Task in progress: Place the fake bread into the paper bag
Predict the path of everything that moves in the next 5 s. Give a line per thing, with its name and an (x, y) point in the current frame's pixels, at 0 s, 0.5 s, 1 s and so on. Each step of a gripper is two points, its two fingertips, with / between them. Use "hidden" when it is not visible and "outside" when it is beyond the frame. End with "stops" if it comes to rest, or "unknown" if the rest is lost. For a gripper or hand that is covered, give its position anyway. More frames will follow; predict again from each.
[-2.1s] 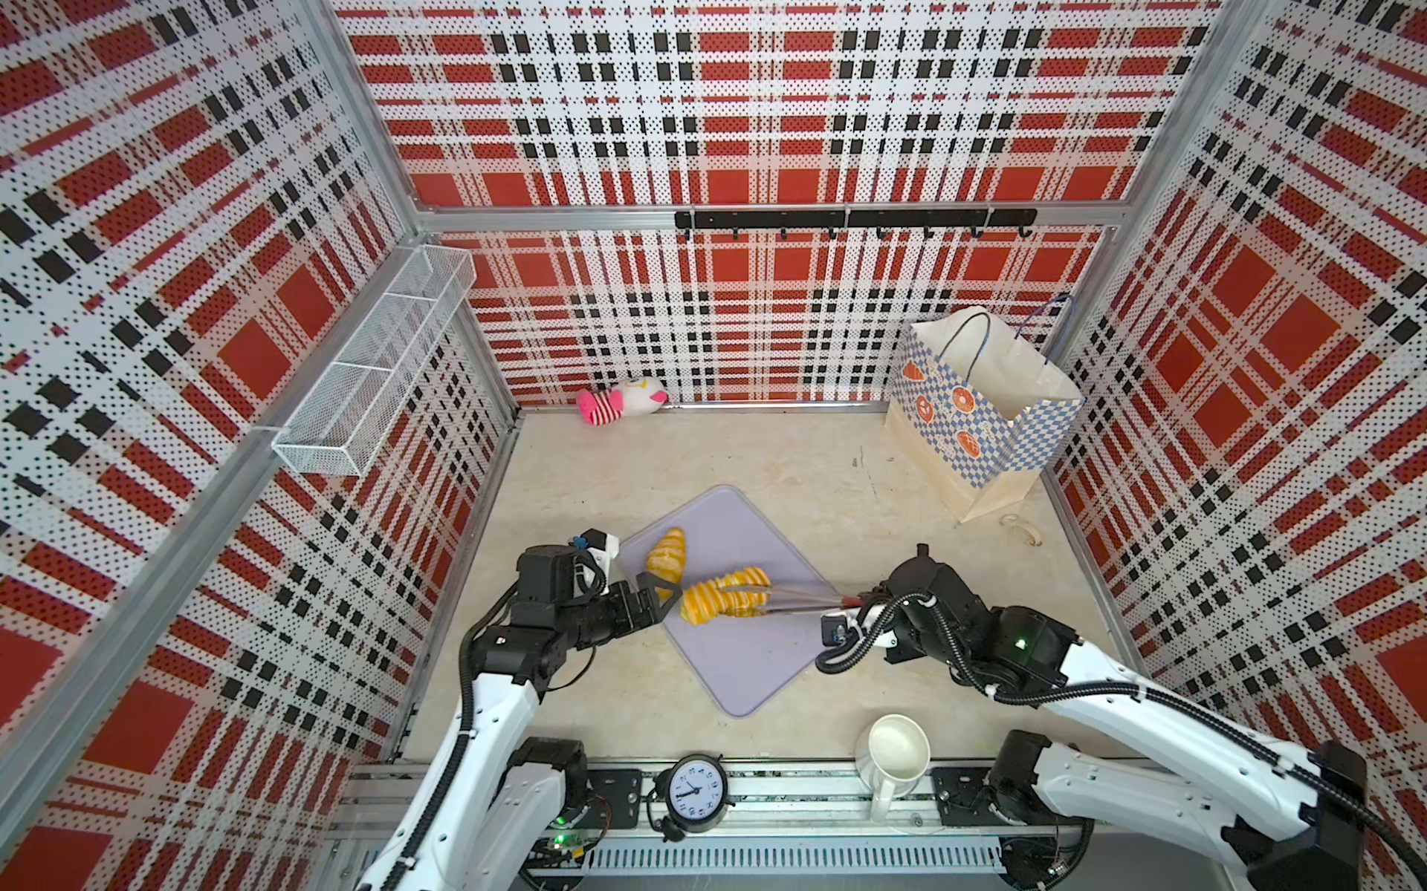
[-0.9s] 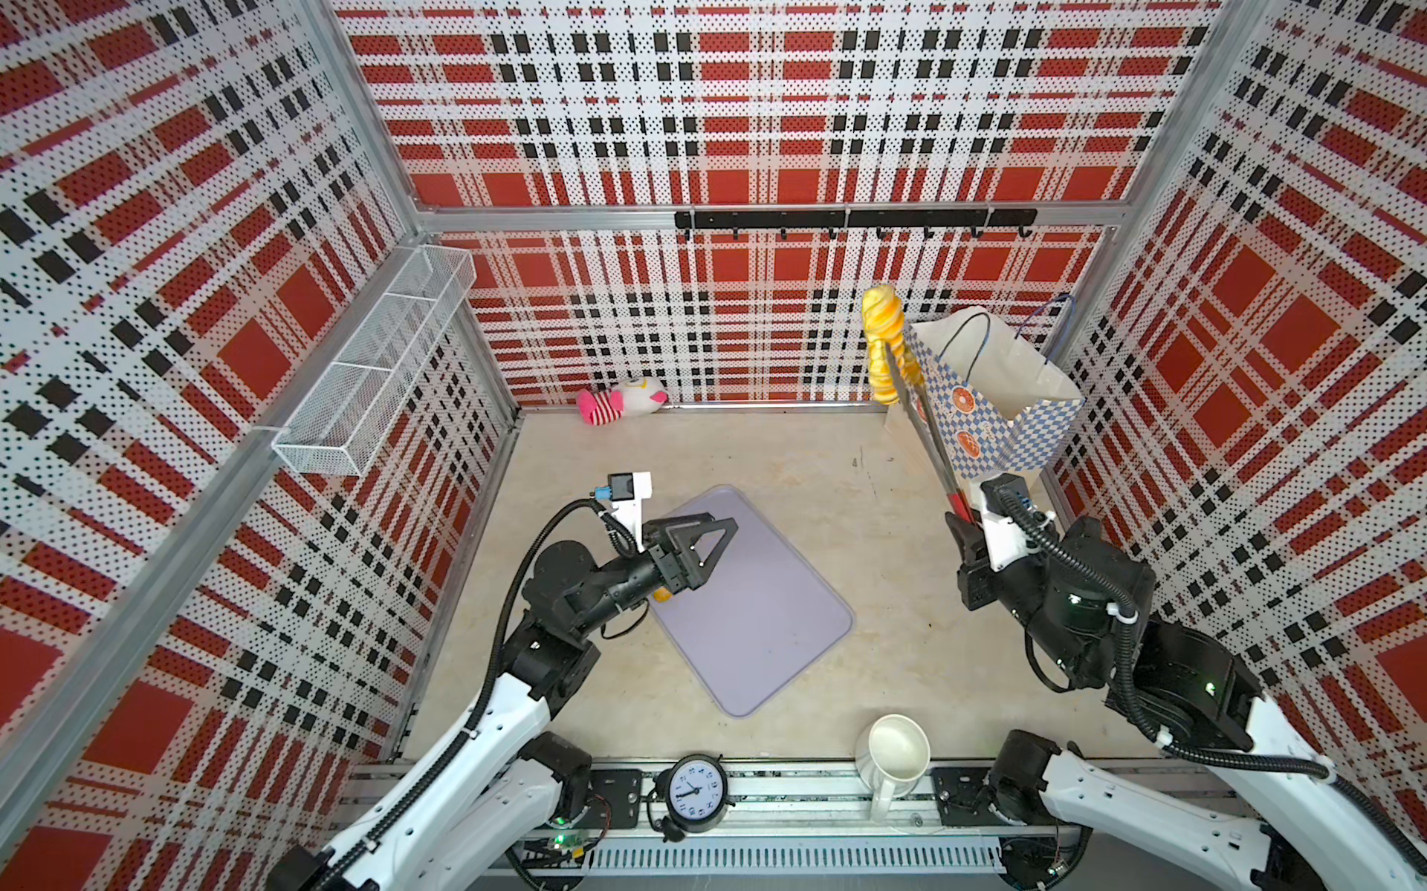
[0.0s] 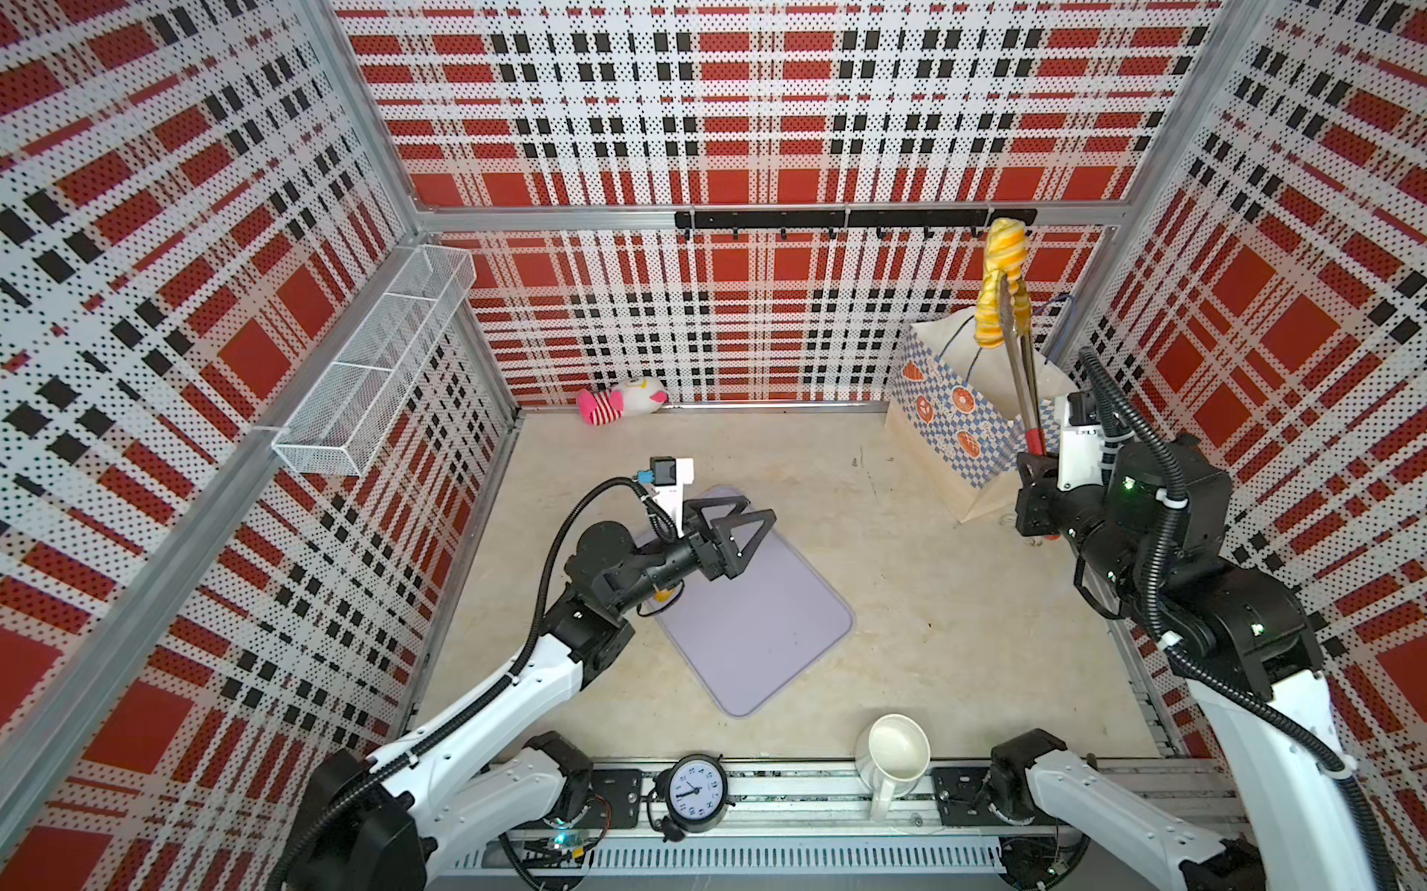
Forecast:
ridged yellow bread roll: (1003, 281) (1032, 296) (1024, 334) (998, 387) hidden hidden hidden hidden hidden hidden hidden
red-handled metal tongs: (1023, 379) (1046, 394) (1034, 422) (1027, 435) (1020, 423) (898, 459) (782, 519) (769, 540) (764, 559) (734, 578) (718, 581)
robot's left gripper: (745, 500)/(773, 515) (757, 497)/(785, 513) (762, 492)/(790, 508) (757, 489)/(786, 504) (752, 487)/(781, 500) (695, 500)/(727, 495) (612, 548)/(649, 523) (605, 583)/(643, 549) (595, 589)/(641, 559) (594, 604)/(642, 577) (594, 605)/(641, 579)
robot's right gripper: (1023, 457)/(1035, 456) (1034, 450)/(1044, 451) (1022, 459)/(1031, 461) (1015, 472)/(1032, 475) (1017, 468)/(1035, 470) (913, 511)/(927, 502) (820, 572)/(826, 554) (806, 571)/(817, 559) (781, 597)/(793, 594) (741, 615)/(755, 615) (723, 611)/(738, 611)

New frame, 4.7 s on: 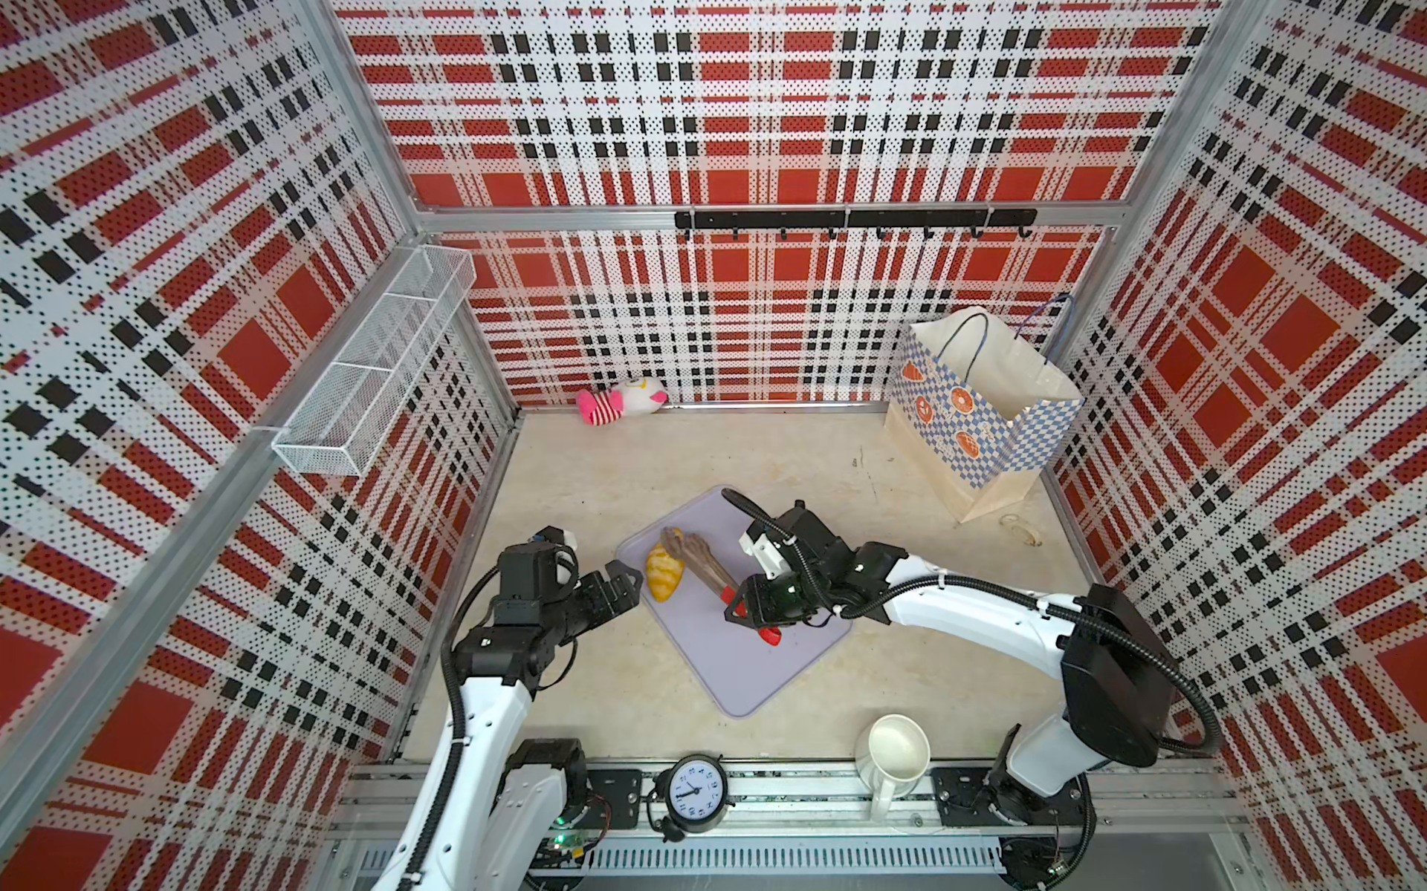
fake croissant: (667, 564) (664, 566) (664, 566) (664, 564) (716, 503) (792, 405) (907, 310) (965, 284) (1016, 279) (1035, 306) (1025, 346)
red-handled metal tongs: (720, 584) (716, 579) (713, 590) (718, 590) (771, 555) (834, 472) (930, 396) (978, 371) (1022, 368) (1039, 391) (1031, 423)
robot's left gripper: (594, 603)/(641, 576) (594, 605)/(641, 579) (595, 608)/(642, 581) (604, 609)/(651, 583) (641, 579)/(680, 560) (706, 538)/(740, 538) (751, 502)/(784, 512) (773, 489)/(804, 505) (779, 490)/(811, 506) (792, 485)/(822, 502) (797, 485)/(826, 502)
robot's right gripper: (728, 614)/(742, 614) (720, 612)/(735, 612) (714, 621)/(730, 621) (725, 623)/(734, 622) (777, 593)/(785, 593) (843, 537)/(852, 534) (925, 462)/(937, 461) (972, 424)/(984, 424) (1013, 414)/(1025, 416) (1025, 423)/(1037, 425) (1014, 461)/(1025, 464)

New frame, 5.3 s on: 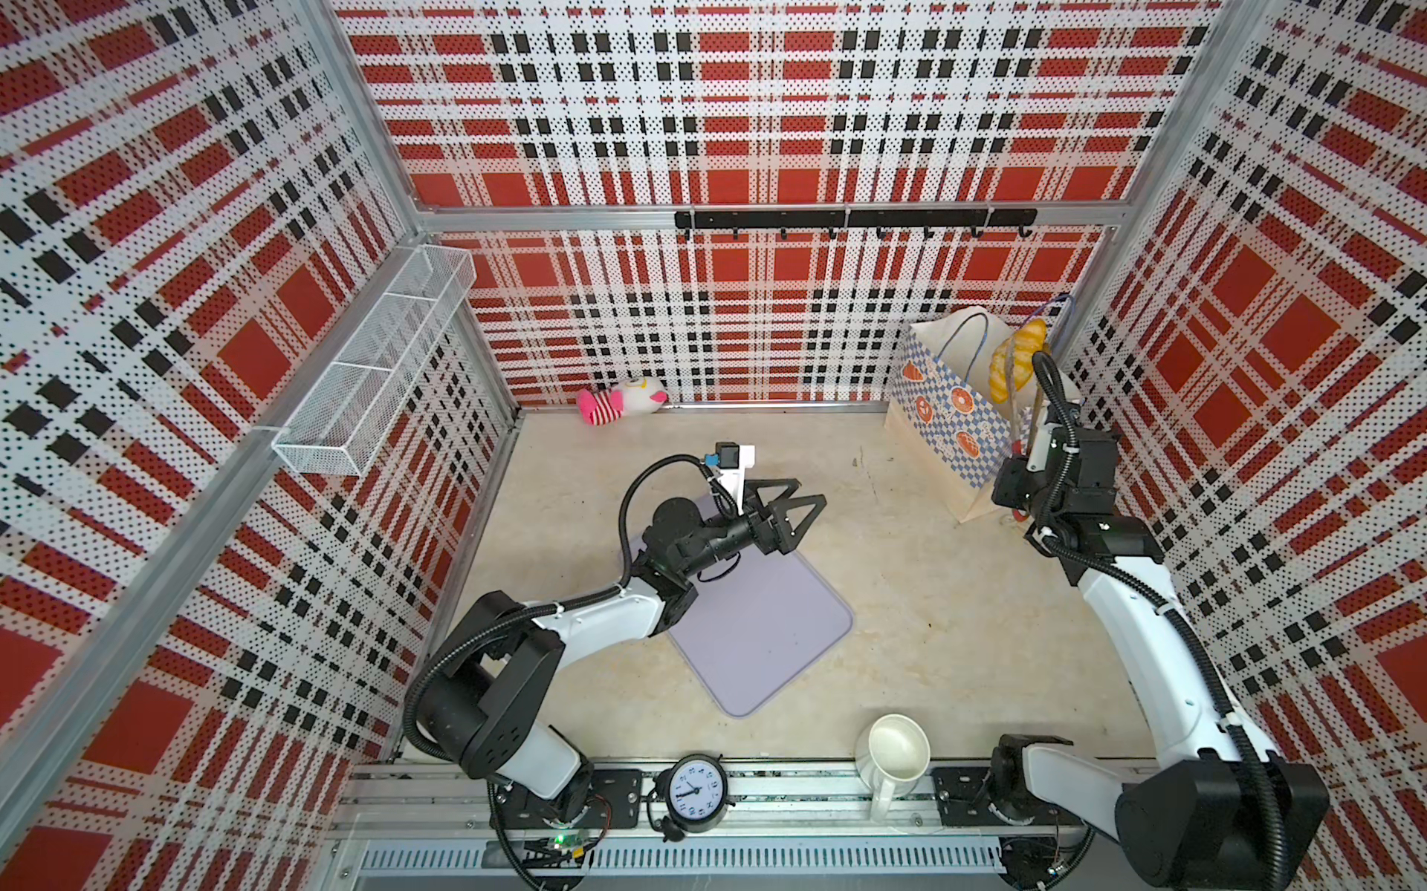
red-handled metal tongs: (1023, 432) (1026, 434) (1009, 424) (938, 450) (870, 526) (861, 550) stops
robot's left gripper: (797, 483)/(825, 501) (794, 488)/(820, 505) (772, 494)/(798, 510) (704, 504)/(741, 513) (679, 531)/(718, 532) (685, 535)/(723, 536) (624, 522)/(667, 511) (514, 571)/(566, 536) (507, 567)/(564, 536) (535, 537)/(593, 518) (536, 529)/(594, 512)
robot's right gripper: (1010, 464)/(1028, 468) (1013, 463)/(1033, 467) (1015, 457)/(1032, 460) (895, 501)/(907, 498) (877, 569)/(889, 567) (869, 580)/(892, 577) (927, 524)/(971, 526) (968, 530)/(1028, 543) (946, 533)/(1003, 536) (928, 530)/(986, 529) (933, 515)/(991, 518)

